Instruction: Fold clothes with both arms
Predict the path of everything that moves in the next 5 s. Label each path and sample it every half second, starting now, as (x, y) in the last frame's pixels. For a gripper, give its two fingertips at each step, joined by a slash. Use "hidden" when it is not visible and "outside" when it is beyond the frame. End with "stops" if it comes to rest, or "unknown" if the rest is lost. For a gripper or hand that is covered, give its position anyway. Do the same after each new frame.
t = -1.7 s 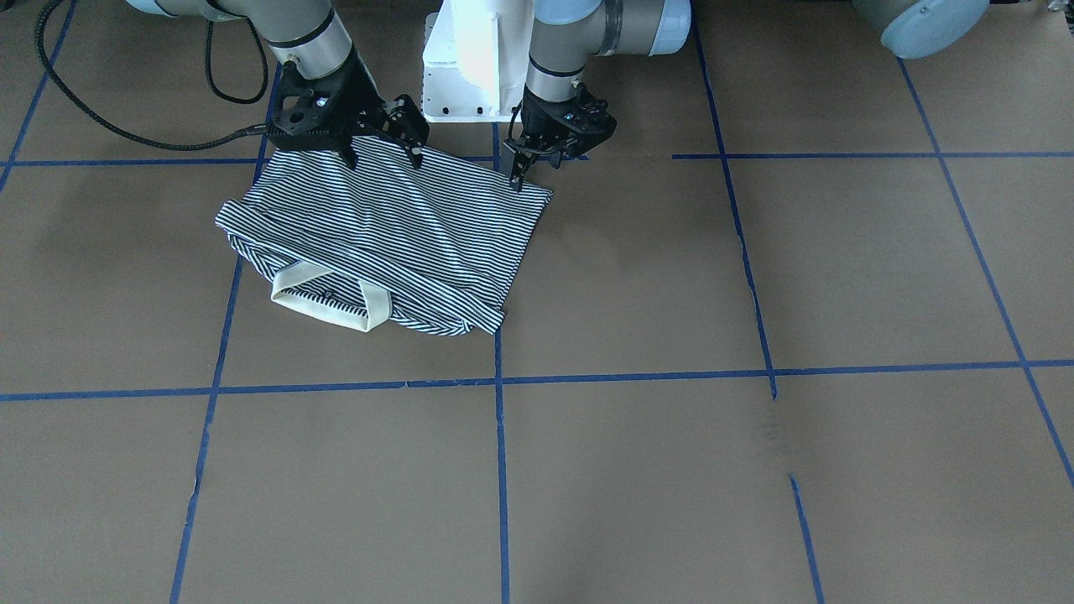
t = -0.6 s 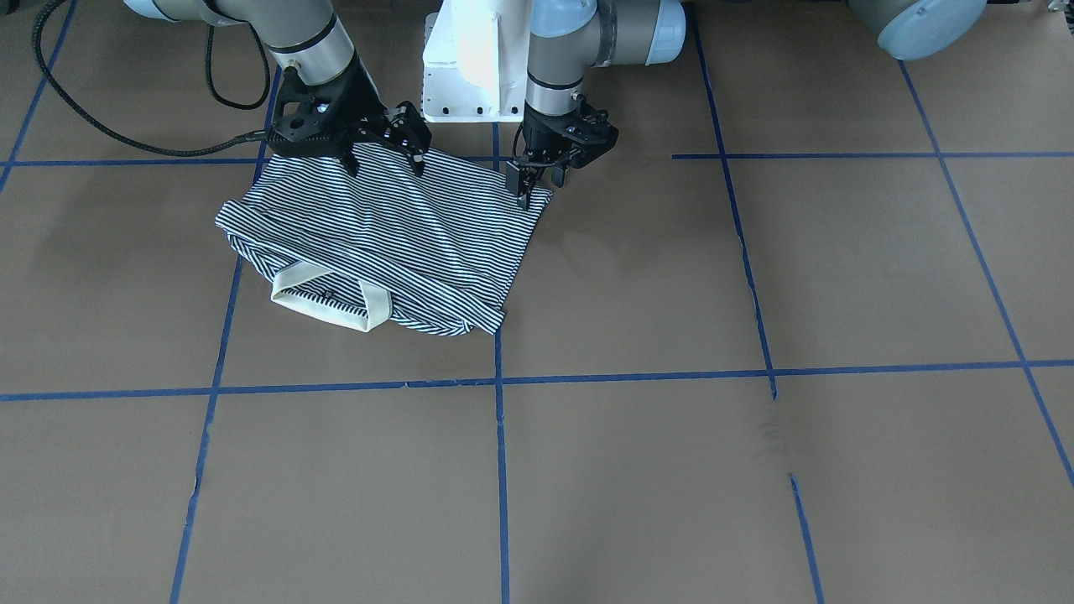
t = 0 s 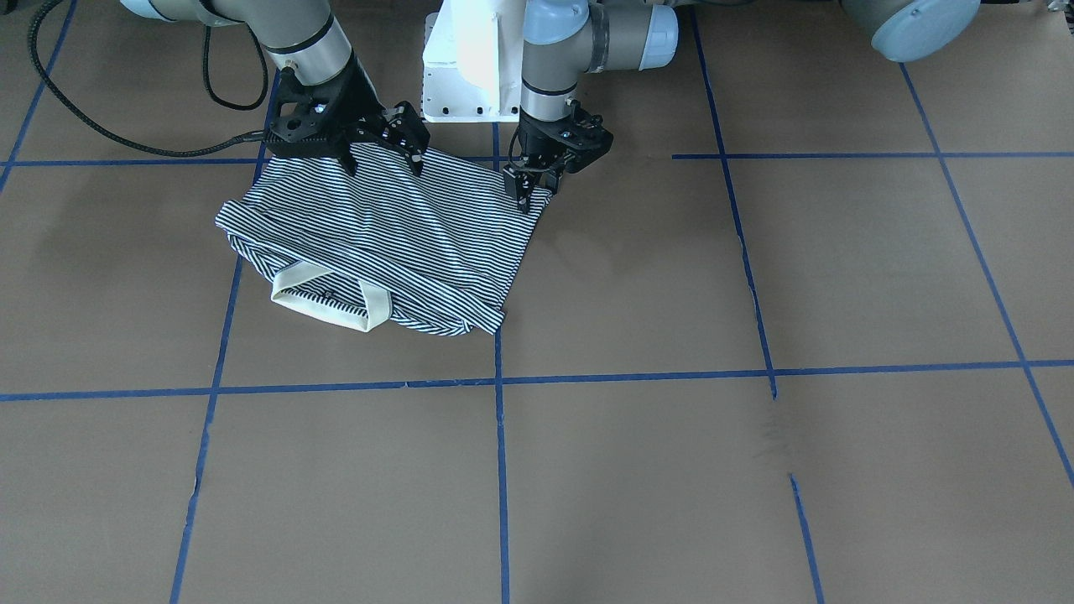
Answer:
striped shirt with white collar: (388, 238) (398, 246) (409, 253) (451, 284) (501, 321) (537, 347) stops
robot's left gripper: (549, 194)/(522, 212) (534, 200)/(533, 201) (555, 233)/(554, 234) (622, 328)/(620, 329) (639, 445)/(637, 446) (648, 480)/(629, 487) (684, 466)/(623, 482) (714, 374)/(650, 385) (740, 328)/(677, 336) (751, 323)/(687, 330) (752, 323)/(688, 330)
robot's right gripper: (418, 172)/(358, 173) (417, 172)/(357, 173) (415, 173)/(354, 174) (410, 177)/(350, 177) (402, 184)/(341, 183) (401, 186)/(341, 184) (410, 192)/(349, 192) (436, 203)/(374, 208) (484, 211)/(426, 217) (507, 200)/(457, 222) (501, 193)/(466, 217)

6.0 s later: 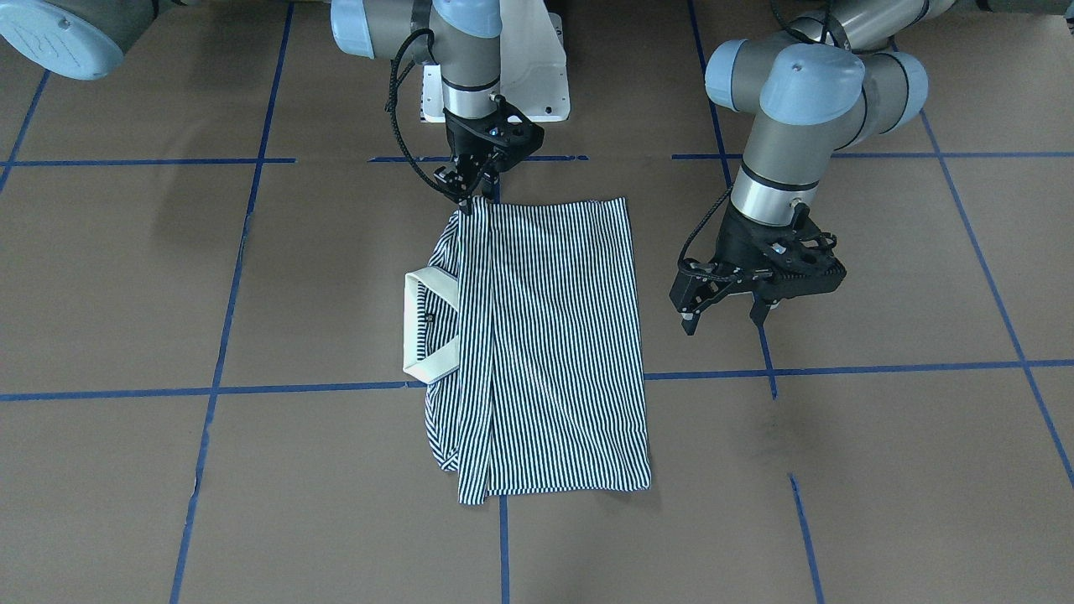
striped shirt with white collar: (537, 347) (537, 347) (537, 347) (537, 347) (537, 347) (536, 347) (528, 342) (516, 334) stops
robot's right gripper: (488, 199)/(468, 214) (492, 202)/(474, 216) (492, 202)/(475, 215) (485, 208)/(483, 210) (476, 220)/(476, 221) (453, 227)/(452, 228) (420, 210)/(418, 210) (414, 188)/(413, 189) (431, 186)/(411, 187) (457, 216)/(400, 220) (479, 242)/(425, 247)

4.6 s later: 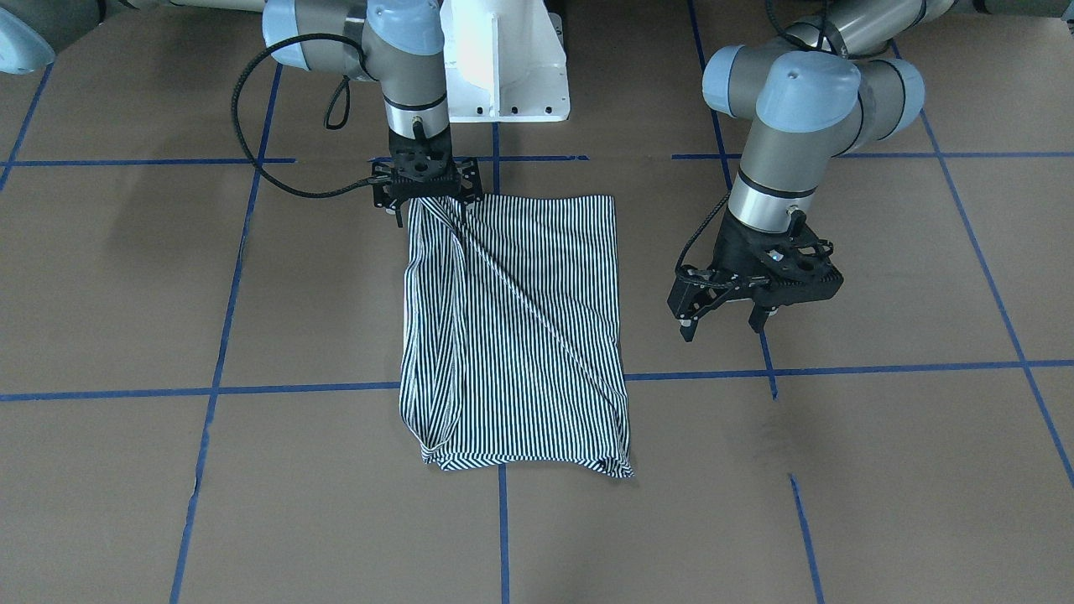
robot's left gripper: (751, 330)/(688, 337) (751, 331)/(688, 338) (752, 331)/(688, 338) (752, 331)/(688, 338) (752, 331)/(689, 338) (752, 331)/(688, 338) (749, 332)/(685, 338) (749, 332)/(685, 339) (746, 330)/(682, 336) (670, 265)/(618, 276) (618, 223)/(576, 242)
robot's right gripper: (463, 222)/(405, 226) (481, 241)/(426, 246) (466, 242)/(441, 244) (461, 243)/(441, 245) (451, 244)/(450, 245) (443, 243)/(443, 243) (399, 238)/(399, 238) (407, 247)/(372, 250) (442, 281)/(379, 287) (459, 270)/(397, 277) (468, 261)/(406, 268)

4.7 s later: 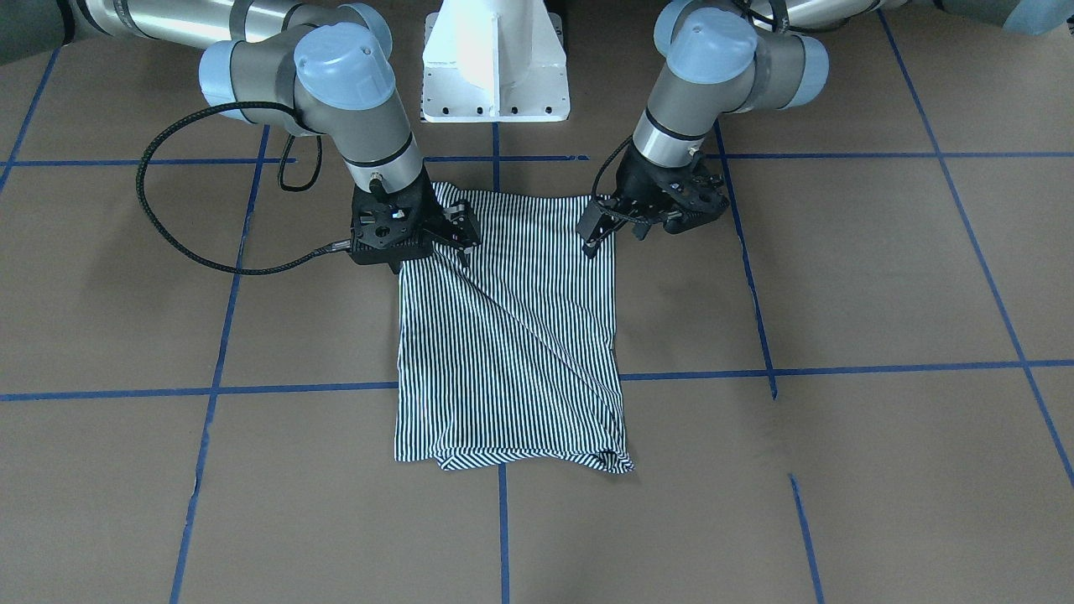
striped shirt with white collar: (507, 327) (507, 327) (507, 327) (507, 327) (507, 327) (507, 327) (508, 325) (510, 321) (513, 311) (516, 302) (517, 300)
robot's left gripper: (633, 238)/(587, 254) (621, 220)/(580, 240) (616, 204)/(577, 226) (617, 199)/(580, 222) (617, 201)/(583, 222) (613, 204)/(585, 221) (594, 208)/(593, 209) (590, 169)/(588, 170) (582, 151)/(580, 152) stops
robot's right gripper: (464, 263)/(402, 270) (469, 260)/(407, 267) (471, 259)/(409, 266) (471, 259)/(409, 265) (474, 255)/(412, 262) (472, 255)/(410, 261) (469, 256)/(408, 262) (478, 247)/(420, 251) (488, 228)/(438, 220) (480, 212)/(437, 191) (473, 190)/(434, 164)

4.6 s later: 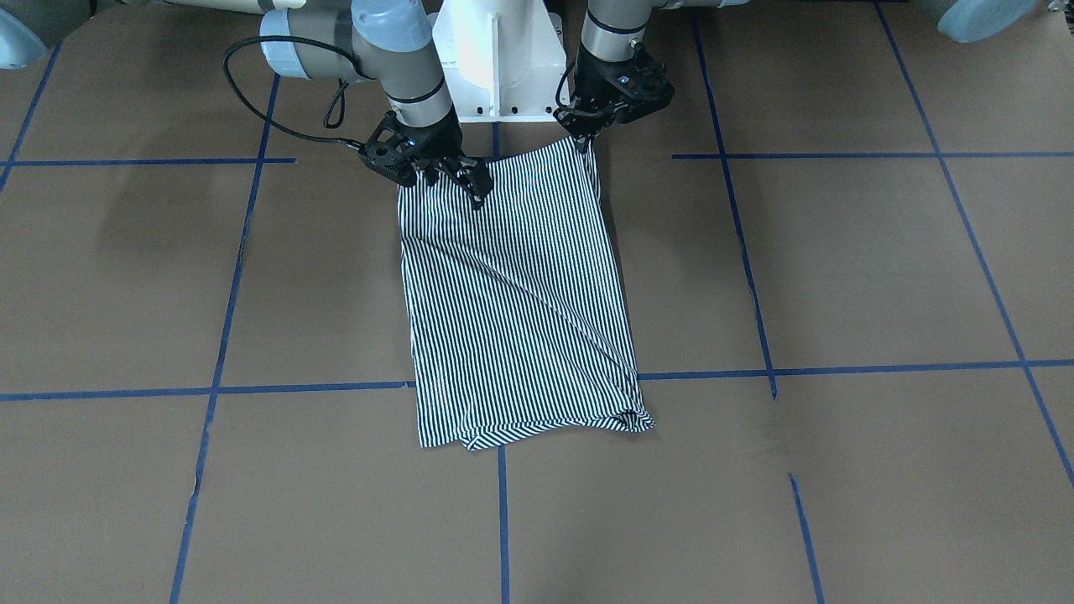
striped shirt with white collar: (517, 300) (517, 300) (517, 300) (517, 300) (516, 297) (516, 294) (515, 289) (515, 281) (515, 274) (520, 254) (525, 245)
robot's left gripper: (582, 152)/(581, 152) (582, 152)/(581, 152) (579, 150)/(578, 151) (579, 150)/(578, 151) (579, 150)/(578, 150) (580, 150)/(578, 151) (580, 151)/(578, 151) (579, 150)/(577, 150) (574, 128)/(573, 128) (565, 91)/(563, 91) (580, 112)/(579, 113)
robot's right gripper: (479, 207)/(436, 186) (473, 188)/(435, 163) (469, 193)/(432, 166) (464, 201)/(428, 174) (460, 205)/(424, 177) (453, 203)/(426, 181) (443, 193)/(440, 190) (448, 190)/(445, 188) (455, 169)/(452, 168) (466, 136)/(464, 135) (461, 170)/(457, 168)

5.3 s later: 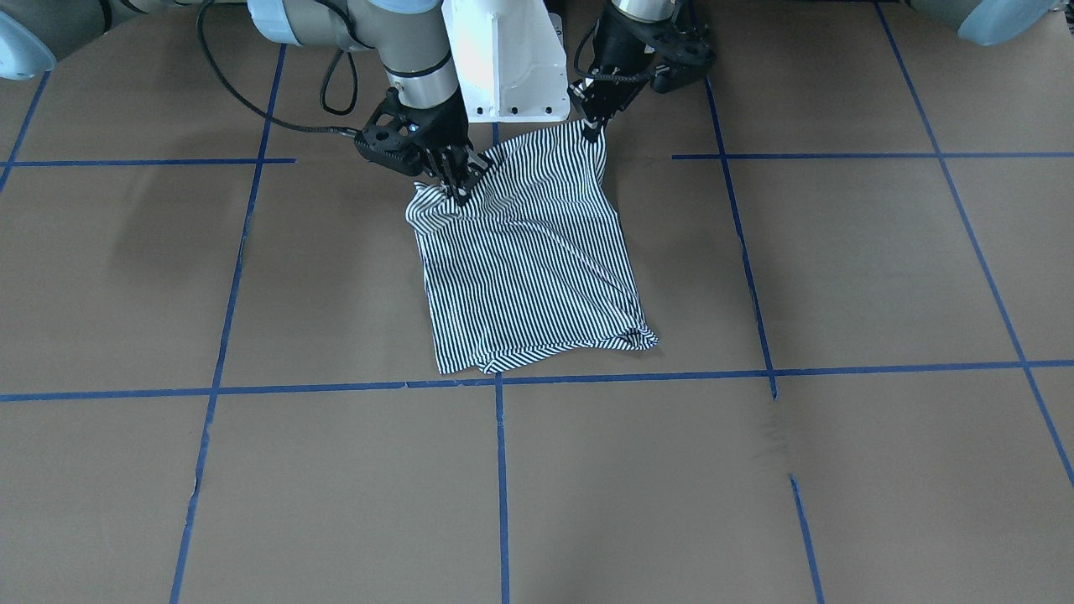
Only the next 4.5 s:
striped shirt with white collar: (527, 255) (531, 277) (534, 299) (535, 312) (535, 320) stops
robot's left gripper: (590, 140)/(589, 140) (597, 210)/(595, 211) (615, 273)/(613, 274) (678, 385)/(654, 404) (692, 375)/(650, 404) (702, 361)/(660, 388) (731, 359)/(689, 386) (732, 358)/(689, 384) (735, 358)/(692, 384) (828, 366)/(780, 387)
robot's right gripper: (465, 203)/(461, 202) (496, 284)/(492, 283) (496, 334)/(492, 333) (508, 426)/(471, 414) (499, 440)/(437, 423) (516, 384)/(454, 368) (510, 358)/(452, 343) (464, 384)/(403, 373) (377, 450)/(304, 444) (234, 471)/(148, 473)

